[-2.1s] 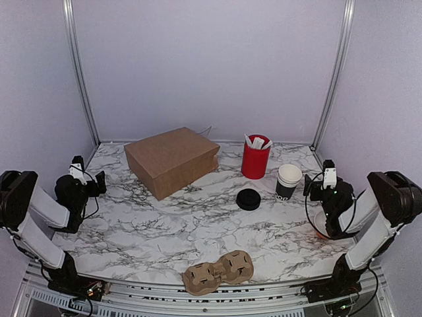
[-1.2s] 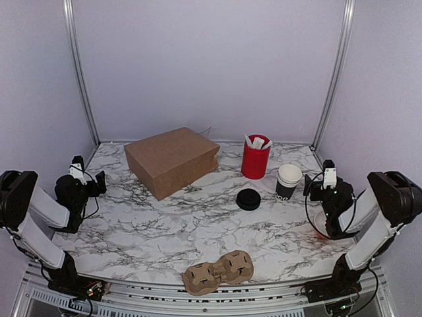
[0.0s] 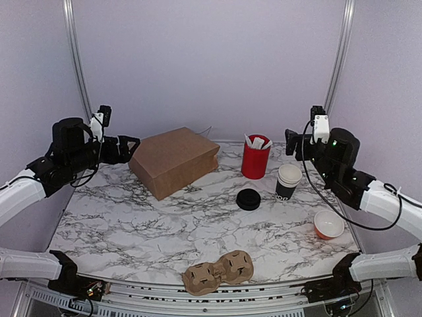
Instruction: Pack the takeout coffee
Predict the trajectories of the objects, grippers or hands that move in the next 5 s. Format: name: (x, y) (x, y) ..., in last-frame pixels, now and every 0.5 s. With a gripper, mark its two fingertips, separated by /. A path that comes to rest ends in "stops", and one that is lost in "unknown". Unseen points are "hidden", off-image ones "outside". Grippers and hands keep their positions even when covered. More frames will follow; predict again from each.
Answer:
black paper coffee cup: (288, 181) (288, 181) (288, 181) (288, 181) (288, 181) (288, 178) (290, 165) (279, 159) (247, 167) (218, 186) (204, 205)
robot's left gripper: (117, 140)/(138, 141) (120, 137)/(142, 136) (107, 146)/(129, 138) (117, 141)/(141, 139) (108, 138)/(131, 138) (103, 137)/(127, 135) (103, 136)/(127, 134) (101, 136)/(125, 133) stops
robot's right gripper: (287, 131)/(314, 131) (269, 144)/(298, 139) (297, 158)/(324, 161) (299, 172)/(315, 175) (298, 170)/(305, 172) (299, 169)/(299, 169) (302, 159)/(302, 159) (305, 142)/(305, 142) (270, 139)/(270, 139) (227, 172)/(227, 172) (214, 194)/(214, 194)

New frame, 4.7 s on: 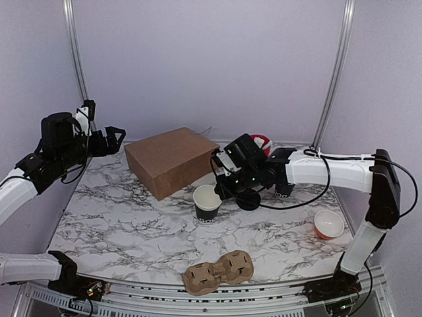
robot's right gripper: (217, 190)/(217, 190) (211, 194)/(214, 193) (208, 192)/(222, 188) (231, 179)/(254, 175) (237, 191)/(259, 187) (242, 195)/(261, 192) stops

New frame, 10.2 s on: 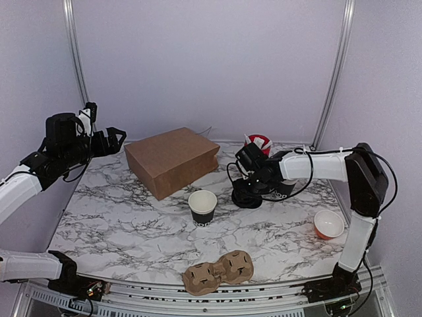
black plastic cup lid: (243, 196) (250, 195) (252, 194) (253, 194) (254, 192) (254, 190) (240, 187) (226, 184) (214, 182) (209, 188) (204, 194)
robot's left gripper: (103, 138)/(125, 134) (103, 138)/(125, 134) (103, 138)/(125, 134) (103, 138)/(125, 134) (103, 138)/(125, 134) (103, 138)/(125, 134) (103, 138)/(125, 134) (104, 141)/(125, 134) (127, 158)/(146, 150) (132, 171)/(149, 161) (133, 170)/(150, 160)
robot's right gripper: (237, 195)/(253, 191) (245, 193)/(261, 189) (246, 192)/(265, 188) (246, 192)/(265, 188) (248, 192)/(265, 190) (250, 190)/(266, 188) (246, 187)/(262, 183) (232, 178)/(250, 173) (204, 188)/(221, 177) (197, 194)/(212, 182) (198, 199)/(213, 186)

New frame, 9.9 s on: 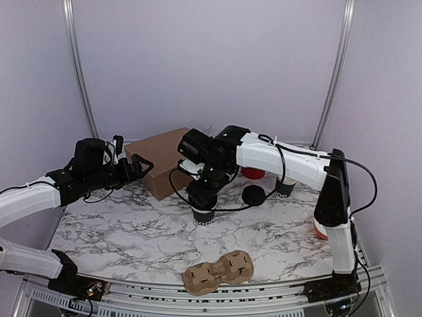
robot's left gripper: (135, 175)/(153, 165) (135, 176)/(153, 166) (138, 181)/(156, 173) (143, 187)/(161, 179) (152, 188)/(170, 180) (161, 188)/(179, 182) (182, 187)/(201, 183) (187, 190)/(202, 187) (190, 192)/(202, 191) stops
robot's right gripper: (196, 203)/(211, 190) (196, 205)/(211, 192) (195, 205)/(211, 191) (195, 205)/(214, 189) (196, 205)/(217, 188) (200, 195)/(221, 180) (232, 187)/(247, 186) (225, 186)/(234, 188) (224, 191)/(231, 193) (222, 193)/(229, 195) (221, 194)/(228, 196)

